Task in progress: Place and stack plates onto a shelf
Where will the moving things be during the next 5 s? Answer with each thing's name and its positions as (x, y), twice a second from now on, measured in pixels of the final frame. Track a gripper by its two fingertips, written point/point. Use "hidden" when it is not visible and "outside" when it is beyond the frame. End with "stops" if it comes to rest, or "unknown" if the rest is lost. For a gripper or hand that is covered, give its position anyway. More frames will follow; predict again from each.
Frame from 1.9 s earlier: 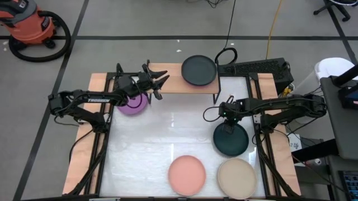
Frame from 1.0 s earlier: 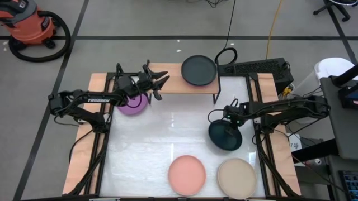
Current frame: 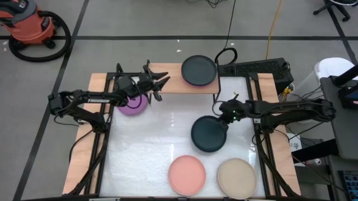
dark teal plate: (209, 134) (197, 119) (185, 87) (169, 73) (164, 71) (165, 74) (165, 76) (165, 79) (166, 80) (166, 80) (165, 85)
robot's left gripper: (168, 73)/(170, 77) (160, 73)/(162, 78) (145, 73)/(147, 77) (142, 72)/(144, 76) (142, 72)/(144, 76) (142, 72)/(144, 76) (142, 72)/(144, 76) (144, 74)/(146, 78) (146, 77)/(148, 82) (163, 89)/(165, 94) (158, 93)/(160, 97)
robot's right gripper: (216, 120)/(216, 120) (206, 105)/(206, 105) (198, 73)/(198, 73) (179, 56)/(179, 56) (175, 60)/(176, 60) (176, 62)/(176, 61) (174, 60)/(175, 59) (172, 73)/(173, 71) (193, 93)/(193, 90) (212, 100)/(212, 98) (213, 103)/(214, 101)

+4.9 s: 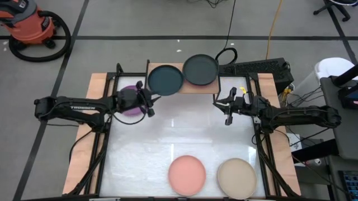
dark teal plate: (166, 80) (164, 106) (164, 124) (165, 122) (165, 119) (164, 116) (166, 125) (167, 100) (168, 87) (166, 79) (163, 72)
robot's left gripper: (160, 92)/(161, 96) (152, 99)/(154, 102) (147, 103)/(149, 106) (154, 105)/(155, 109) (153, 109)/(155, 113) (151, 110)/(155, 115) (158, 114)/(158, 114) (160, 85)/(161, 85) (158, 71)/(158, 71) (156, 68)/(156, 68) (149, 62)/(150, 63)

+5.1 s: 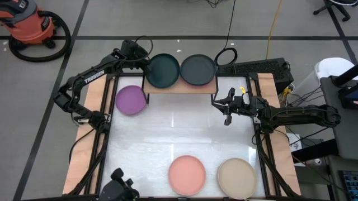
dark teal plate: (162, 70) (162, 73) (162, 78) stops
purple plate: (132, 100) (132, 100) (132, 100) (132, 100) (132, 100) (132, 100) (132, 100) (132, 100) (133, 102) (137, 114) (151, 97)
robot's left gripper: (149, 62)/(150, 63) (150, 64)/(151, 65) (150, 63)/(153, 67) (142, 65)/(146, 69) (143, 94)/(145, 99) (137, 101)/(139, 107) (137, 105)/(139, 110) (138, 110)/(141, 114) (136, 114)/(139, 117) (136, 124)/(136, 124) (150, 121)/(150, 122)

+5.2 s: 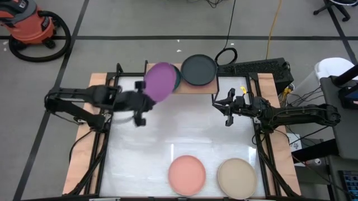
purple plate: (159, 82) (166, 78) stops
robot's left gripper: (156, 102)/(156, 102) (160, 89)/(160, 89) (161, 89)/(161, 93) (156, 75)/(157, 83) (160, 80)/(162, 88) (167, 84)/(169, 92) stops
robot's right gripper: (213, 104)/(213, 102) (213, 104)/(213, 102) (212, 104)/(212, 102) (209, 102)/(210, 99) (204, 111)/(204, 109) (205, 115)/(205, 113) (209, 135)/(209, 133) (220, 153)/(219, 148) (230, 163)/(227, 157) (232, 159)/(230, 155) (231, 156)/(231, 156)

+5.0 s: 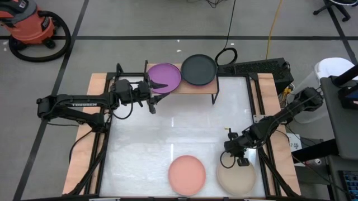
beige plate: (236, 176) (211, 145) (190, 113) (172, 84) (163, 73) (163, 77) stops
pink plate: (187, 175) (187, 175) (187, 175) (187, 175) (187, 175) (187, 175) (187, 175) (187, 175) (187, 175) (190, 170) (189, 147)
robot's left gripper: (168, 86)/(170, 93) (168, 85)/(169, 93) (159, 80)/(161, 88) (143, 73)/(147, 80) (144, 74)/(148, 81) (147, 78)/(150, 85) (166, 115)/(164, 122) (167, 150)/(162, 155) (173, 164)/(168, 165) (176, 167)/(171, 167) (179, 157)/(179, 157)
robot's right gripper: (231, 156)/(231, 156) (215, 130)/(215, 130) (201, 85)/(201, 85) (183, 61)/(183, 61) (177, 62)/(177, 62) (176, 64)/(179, 59) (193, 76)/(195, 70) (208, 89)/(210, 83) (210, 93)/(210, 87) stops

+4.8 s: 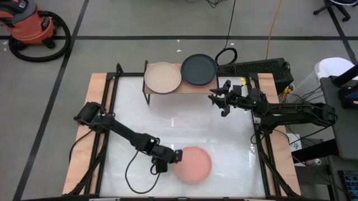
pink plate: (192, 165) (181, 112) (169, 60) (167, 69) (165, 75) (164, 77) stops
robot's left gripper: (177, 163)/(176, 163) (179, 125)/(179, 125) (164, 78)/(164, 78) (156, 83)/(155, 83) (158, 81)/(157, 88) (155, 76)/(155, 85) (141, 85)/(142, 91) (138, 94)/(139, 98) (139, 96)/(140, 100) (142, 101)/(142, 105) (143, 104)/(144, 106)
robot's right gripper: (209, 95)/(209, 90) (208, 95)/(209, 90) (208, 94)/(209, 89) (208, 93)/(209, 88) (208, 94)/(209, 89) (210, 99)/(210, 93) (222, 100)/(223, 94) (229, 103)/(230, 97) (225, 110)/(225, 105) (227, 108)/(227, 107) (224, 109)/(224, 109)

